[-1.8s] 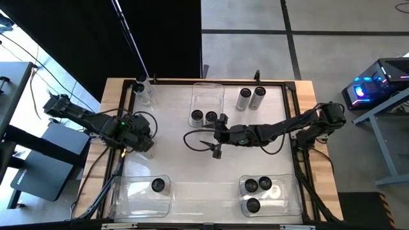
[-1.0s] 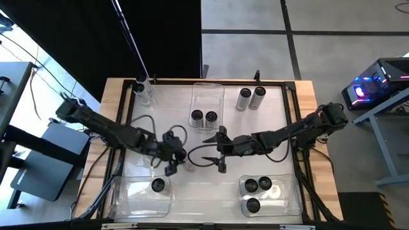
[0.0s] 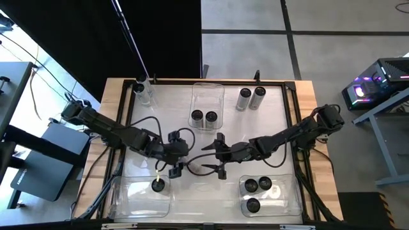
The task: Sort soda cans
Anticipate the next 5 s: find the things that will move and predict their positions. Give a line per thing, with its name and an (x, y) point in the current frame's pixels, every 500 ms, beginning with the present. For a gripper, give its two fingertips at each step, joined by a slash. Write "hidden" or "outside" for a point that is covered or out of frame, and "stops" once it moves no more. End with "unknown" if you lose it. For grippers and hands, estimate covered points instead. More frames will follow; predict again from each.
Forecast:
silver can with black top and red markings: (190, 164) (182, 161) (174, 158) (177, 157) (184, 154) (190, 147) (196, 148) (201, 147) (200, 140) (197, 140) (196, 141)
robot's left gripper: (189, 150)/(190, 163) (178, 141)/(180, 153) (158, 131)/(163, 142) (157, 135)/(162, 146) (156, 137)/(161, 148) (160, 135)/(165, 147) (171, 151)/(173, 165) (176, 137)/(176, 151) (190, 131)/(190, 149) (193, 129)/(191, 148) (197, 131)/(195, 149)
robot's right gripper: (201, 165)/(201, 150) (200, 159)/(201, 146) (182, 168)/(184, 154) (182, 167)/(185, 154) (190, 163)/(192, 154) (194, 157)/(196, 147) (195, 157)/(195, 146) (203, 154)/(203, 142) (199, 149)/(199, 137) stops

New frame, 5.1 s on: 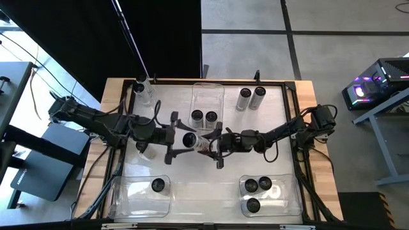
silver can with black top and red markings: (196, 142) (194, 144) (185, 147) (167, 167) (154, 189) (151, 198) (153, 200) (155, 202) (158, 201) stops
robot's left gripper: (197, 132)/(195, 149) (197, 136)/(195, 150) (187, 138)/(186, 151) (168, 153)/(165, 168) (156, 191)/(152, 207) (149, 196)/(150, 211) (152, 194)/(155, 207) (155, 196)/(159, 209) (159, 193)/(163, 205) (158, 190)/(164, 206) (156, 190)/(160, 209)
robot's right gripper: (197, 150)/(198, 139) (197, 150)/(197, 138) (197, 152)/(198, 136) (197, 154)/(199, 139) (199, 162)/(199, 146) (201, 171)/(200, 154) stops

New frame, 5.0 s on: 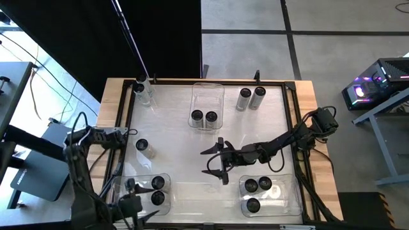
silver can with black top: (145, 149) (145, 149) (145, 149) (145, 149) (145, 149) (148, 150) (151, 152) (180, 155) (191, 154) stops
robot's left gripper: (156, 190)/(160, 209) (156, 146)/(163, 162) (139, 141)/(149, 152) (134, 142)/(145, 152) (138, 143)/(148, 153) (144, 141)/(152, 151) (147, 144)/(153, 152) (181, 148)/(185, 158) (194, 146)/(198, 156) stops
robot's right gripper: (202, 171)/(200, 155) (202, 173)/(201, 156) (219, 163)/(224, 146) (224, 172)/(227, 155) stops

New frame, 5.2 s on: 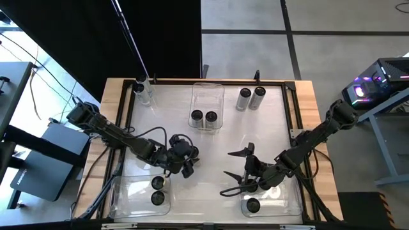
silver can with black top: (192, 154) (193, 154) (193, 157) (192, 155) (192, 155) (192, 156) (193, 156) (193, 156) (202, 126) (210, 98) (212, 101)
robot's left gripper: (194, 148)/(199, 159) (194, 148)/(199, 159) (194, 150)/(198, 164) (173, 144)/(179, 158) (172, 155)/(179, 168) (173, 156)/(181, 169) (176, 158)/(182, 172) (174, 153)/(179, 168) (163, 139)/(170, 152) (156, 129)/(164, 140) (165, 128)/(172, 139)
robot's right gripper: (224, 172)/(227, 155) (224, 172)/(228, 155) (220, 172)/(224, 155) (190, 167)/(194, 150) (186, 166)/(190, 150) (184, 162)/(189, 147) (185, 162)/(189, 147) (187, 162)/(190, 149) (191, 136)/(196, 125) (209, 83)/(216, 75) (204, 103)/(209, 94)

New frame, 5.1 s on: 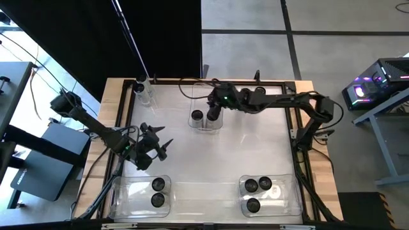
robot's left gripper: (165, 127)/(173, 139) (166, 128)/(173, 139) (167, 128)/(174, 140) (167, 128)/(174, 140) (169, 125)/(176, 137) (154, 88)/(165, 98) (140, 91)/(151, 100) (131, 91)/(142, 98) (134, 89)/(145, 95) stops
robot's right gripper: (207, 102)/(212, 94) (206, 106)/(212, 97) (207, 107)/(213, 99) (204, 108)/(210, 98) (205, 97)/(213, 83) (213, 120)/(220, 107) (221, 121)/(229, 108) (222, 125)/(230, 112) stops

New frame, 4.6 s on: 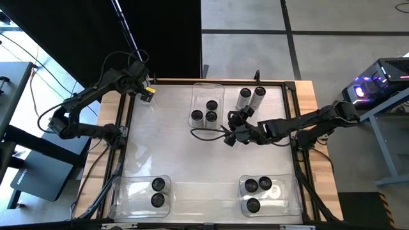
silver can with black top and red markings: (142, 95) (142, 95) (143, 95) (144, 96) (149, 102) (160, 124) (159, 135) (150, 142) (141, 148) (139, 159) (138, 170)
robot's left gripper: (133, 90)/(144, 96) (135, 89)/(146, 95) (136, 87)/(147, 92) (137, 89)/(146, 94) (145, 94)/(151, 100) (154, 111)/(156, 118) (150, 117)/(155, 126) (139, 127)/(144, 136) (134, 134)/(139, 143) (132, 153)/(136, 164) (135, 164)/(138, 177)
robot's right gripper: (221, 125)/(229, 112) (221, 125)/(229, 112) (220, 127)/(228, 114) (220, 130)/(228, 117) (219, 129)/(227, 116) (217, 128)/(225, 115) (216, 129)/(224, 116) (214, 126)/(222, 113) (211, 120)/(220, 107) (211, 116)/(220, 104) (211, 113)/(221, 102)

